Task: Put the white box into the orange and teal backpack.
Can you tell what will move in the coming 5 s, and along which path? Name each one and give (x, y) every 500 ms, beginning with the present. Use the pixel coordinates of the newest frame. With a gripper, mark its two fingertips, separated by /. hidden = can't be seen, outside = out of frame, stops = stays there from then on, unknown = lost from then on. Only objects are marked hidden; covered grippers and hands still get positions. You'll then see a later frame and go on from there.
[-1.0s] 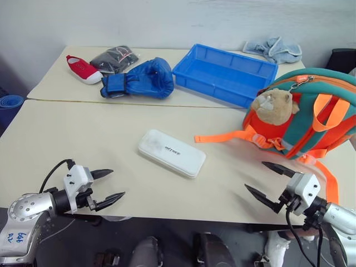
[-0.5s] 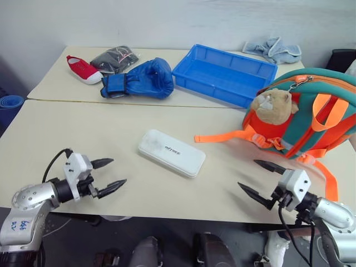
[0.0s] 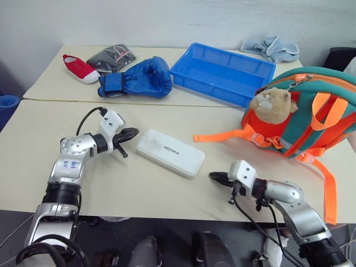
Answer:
white box: (172, 154) (177, 158) (183, 162) (186, 165) (184, 164) (182, 164) (177, 166) (184, 165) (178, 160) (139, 129) (109, 104)
orange and teal backpack: (307, 113) (307, 113) (307, 113) (307, 113) (307, 113) (307, 113) (307, 113) (307, 113) (306, 110) (275, 122) (231, 148)
beige plush keychain: (275, 106) (275, 106) (275, 106) (275, 106) (275, 106) (275, 106) (275, 106) (275, 106) (267, 97) (227, 113) (188, 156)
left gripper: (138, 130)/(139, 132) (136, 142)/(136, 143) (133, 155)/(134, 155) (137, 161)/(139, 160) (149, 162)/(152, 159) (162, 162)/(164, 158) (166, 165)/(168, 162) (167, 164)/(168, 167) (162, 158)/(164, 162) (127, 131)/(129, 133) (97, 110)/(99, 112)
right gripper: (210, 174)/(209, 175) (218, 171)/(218, 173) (227, 169)/(226, 171) (232, 168)/(231, 169) (228, 170)/(227, 171) (224, 171)/(223, 173) (240, 179)/(236, 184) (325, 161)/(298, 175) (268, 130)/(265, 132) (226, 141)/(223, 143) (220, 182)/(217, 186)

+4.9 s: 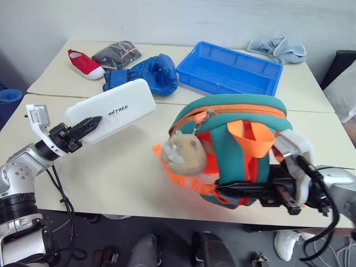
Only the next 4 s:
white box: (111, 111) (104, 75) (151, 135) (206, 133) hidden hidden hidden hidden hidden
orange and teal backpack: (231, 148) (231, 146) (236, 146) (240, 143) (237, 136) (231, 132) (229, 131) stops
beige plush keychain: (184, 154) (201, 165) (212, 171) (206, 162) (197, 150) (190, 145) (194, 145) (176, 132) (156, 137)
left gripper: (101, 115)/(102, 117) (84, 91)/(86, 90) (133, 137)/(136, 142) (192, 136)/(192, 141) (183, 128)/(182, 145) (171, 126)/(171, 155) (184, 135)/(186, 162) (168, 127)/(169, 138) (151, 134)/(152, 140)
right gripper: (218, 184)/(215, 188) (226, 175)/(224, 177) (225, 175)/(222, 177) (222, 171)/(219, 173) (216, 159)/(213, 162) (212, 152)/(209, 155) (210, 150)/(207, 153) (216, 153)/(214, 156) (228, 150)/(225, 152)

